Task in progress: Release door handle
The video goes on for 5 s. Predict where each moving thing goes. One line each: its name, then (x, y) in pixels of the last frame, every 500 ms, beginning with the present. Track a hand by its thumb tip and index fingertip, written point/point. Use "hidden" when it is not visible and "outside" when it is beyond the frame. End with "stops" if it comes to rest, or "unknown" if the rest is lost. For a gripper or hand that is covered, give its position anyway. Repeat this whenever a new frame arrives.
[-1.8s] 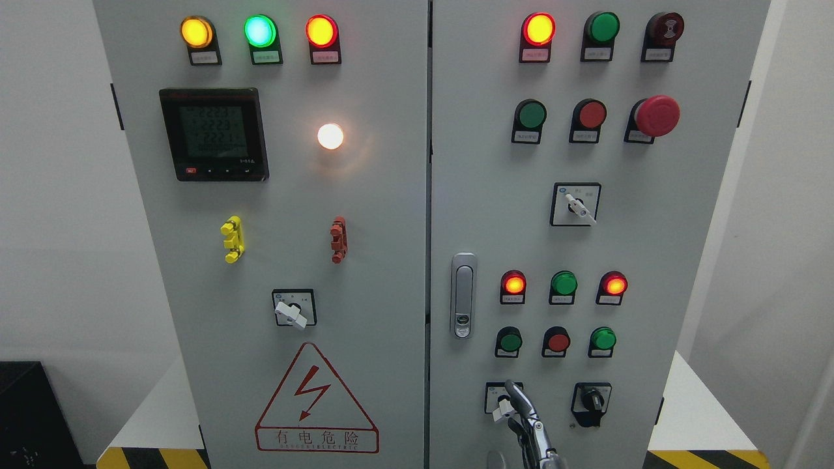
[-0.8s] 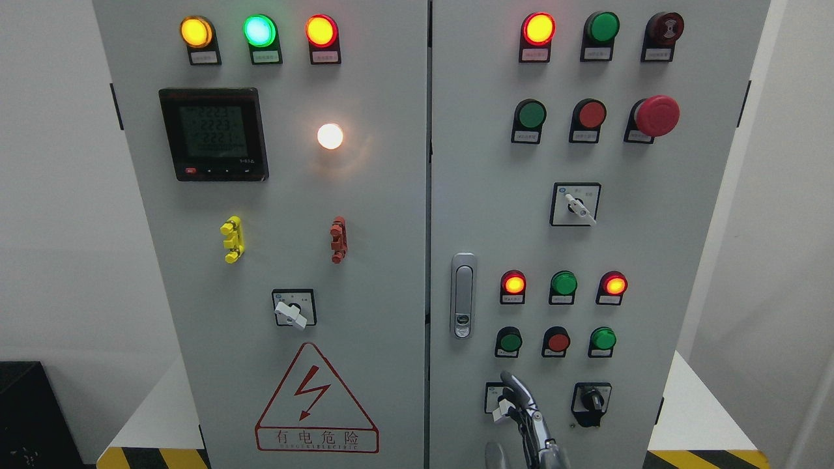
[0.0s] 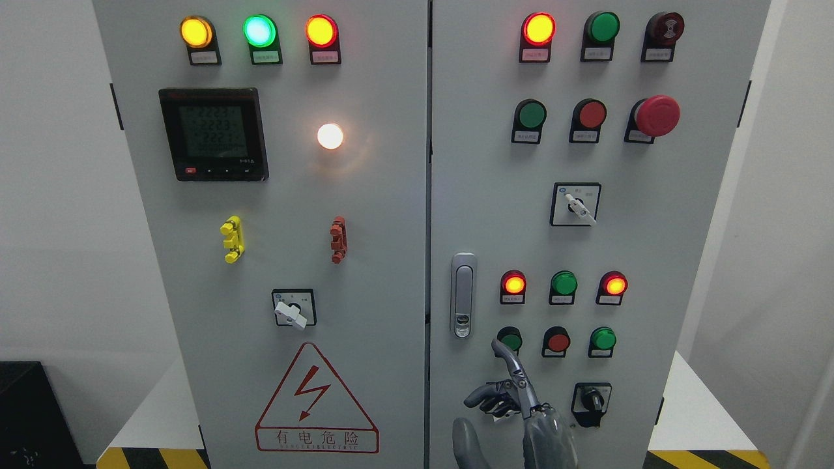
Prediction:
grey robot hand: (460, 419)/(495, 343) (431, 410)/(461, 328) (435, 394)/(461, 320) (436, 390)/(461, 318) (438, 388)/(461, 319) (439, 387)/(461, 319) (440, 387)/(461, 319) (440, 389)/(462, 319) stops

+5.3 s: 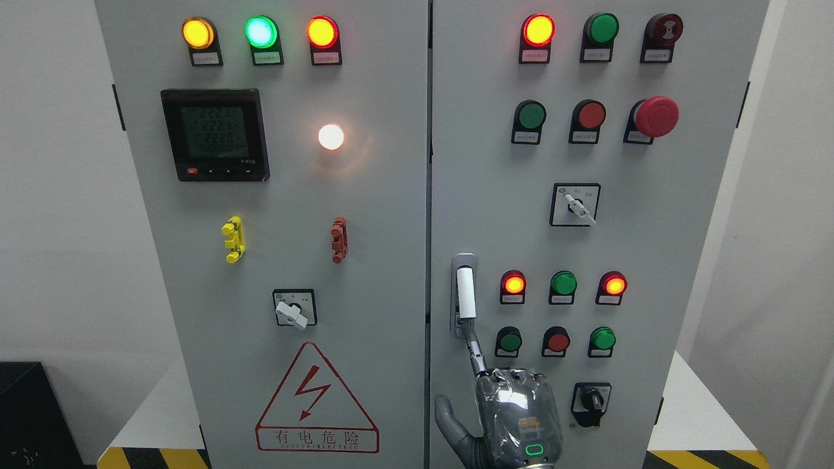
grey robot hand: (440, 396)/(464, 323) (440, 403)/(464, 330) (440, 405)/(464, 332) (439, 403)/(464, 330) (439, 397)/(464, 323) (441, 389)/(468, 338) (443, 374)/(476, 352) (442, 354)/(486, 357) (442, 327)/(486, 334) (443, 318)/(489, 324) (451, 315)/(495, 320)

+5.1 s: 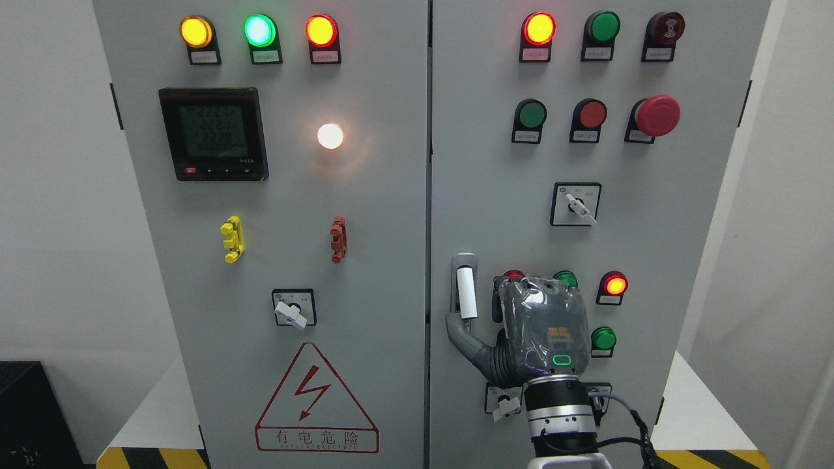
silver door handle lever: (467, 292) (470, 292) (474, 290) (476, 289) (478, 286) (480, 284) stops
grey robot hand: (452, 314)/(496, 319) (457, 311)/(501, 319) (464, 308)/(507, 318) (470, 305)/(512, 316) (476, 302)/(517, 314) (482, 298)/(522, 311) (487, 296)/(526, 308) (491, 294)/(530, 305) (495, 295)/(532, 307) (494, 329)/(529, 335) (495, 377)/(528, 364)

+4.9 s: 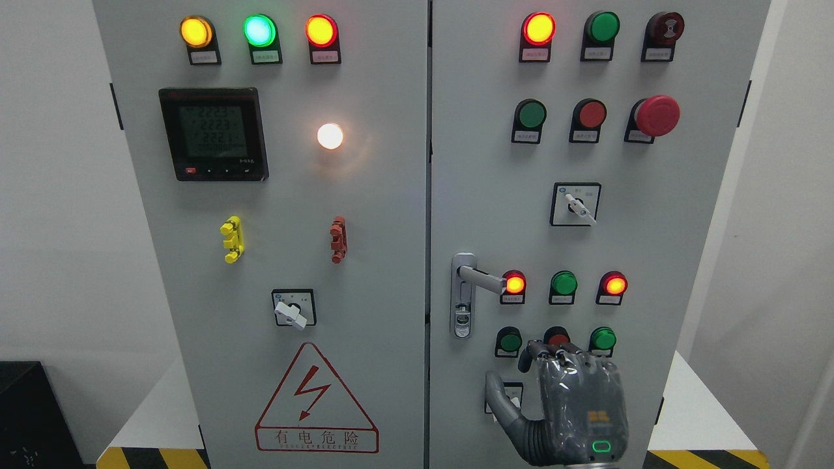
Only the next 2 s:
grey robot hand: (491, 373)/(524, 367) (508, 395)/(544, 350) (526, 410)/(566, 334) (549, 397)/(594, 321) (563, 390)/(611, 314)

